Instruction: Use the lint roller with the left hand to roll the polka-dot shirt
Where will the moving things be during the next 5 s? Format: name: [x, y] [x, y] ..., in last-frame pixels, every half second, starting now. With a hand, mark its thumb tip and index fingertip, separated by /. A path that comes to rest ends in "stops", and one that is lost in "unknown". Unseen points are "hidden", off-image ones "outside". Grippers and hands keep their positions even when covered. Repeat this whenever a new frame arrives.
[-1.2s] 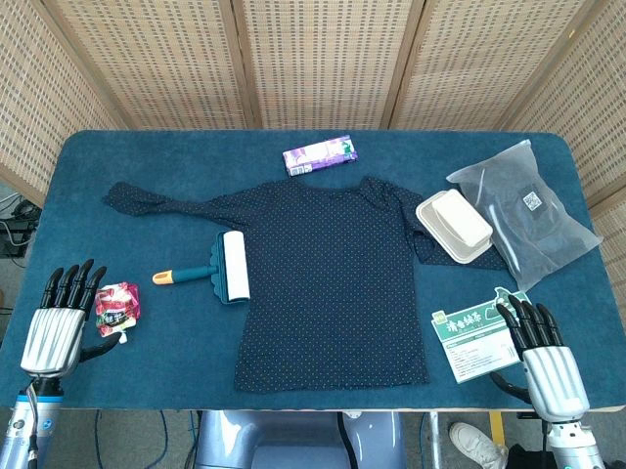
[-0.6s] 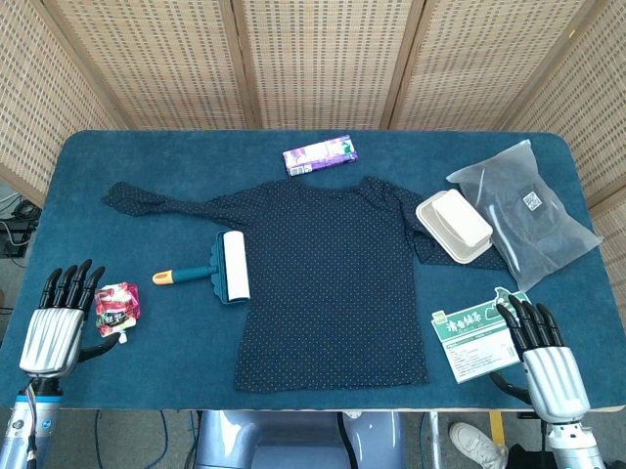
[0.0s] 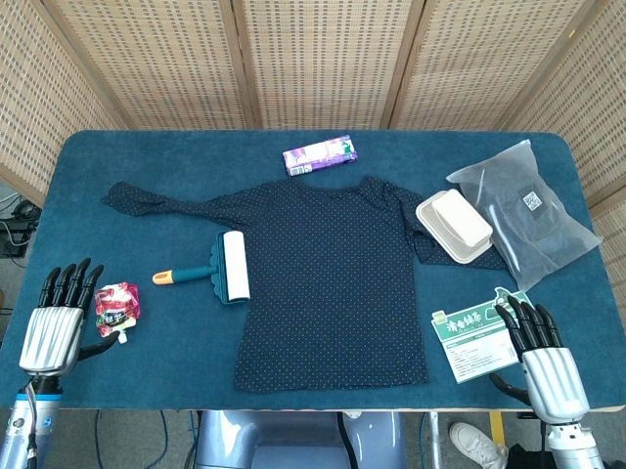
teal lint roller with white roll: [217, 270] [217, 270] [217, 270] [217, 270] [217, 270] [218, 270] [221, 259] [234, 251] [251, 251] [265, 257] [289, 260]
left robot hand: [118, 332]/[103, 266] [133, 294]/[124, 251] [150, 274]/[145, 255] [167, 276]/[164, 260] [184, 283]/[183, 263] [191, 284]/[187, 268] [193, 271]/[191, 255] [205, 260]/[207, 243] [224, 259]/[228, 242] [247, 261]/[252, 247] [274, 264]/[279, 252]
right robot hand: [490, 373]/[496, 306] [492, 372]/[498, 303] [493, 371]/[499, 302] [492, 370]/[498, 302] [490, 369]/[497, 301] [491, 369]/[498, 301] [494, 368]/[503, 300] [501, 364]/[513, 296] [509, 359]/[523, 291] stops

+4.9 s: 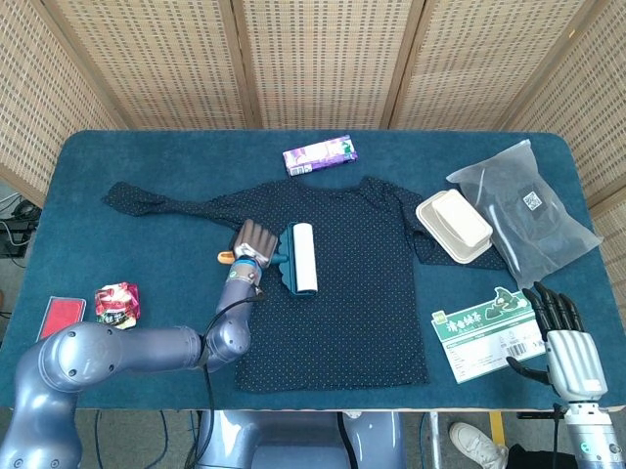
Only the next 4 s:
teal lint roller with white roll: [284, 259] [312, 262] [277, 264] [266, 266] [301, 269] [306, 273] [254, 266] [227, 251] [215, 254]
left robot hand: [268, 264]/[273, 251] [299, 267]/[304, 255] [266, 269]/[269, 257] [253, 270]/[257, 257] [288, 274]/[292, 261] [294, 277]/[298, 264] [237, 270]/[241, 255] [199, 261]/[206, 237] [187, 266]/[196, 215]
right robot hand: [507, 358]/[523, 289] [511, 357]/[528, 288] [506, 360]/[521, 291] [503, 361]/[519, 291] [506, 360]/[522, 290] [507, 360]/[523, 290] [505, 361]/[519, 292] [500, 363]/[514, 294] [499, 365]/[513, 296]

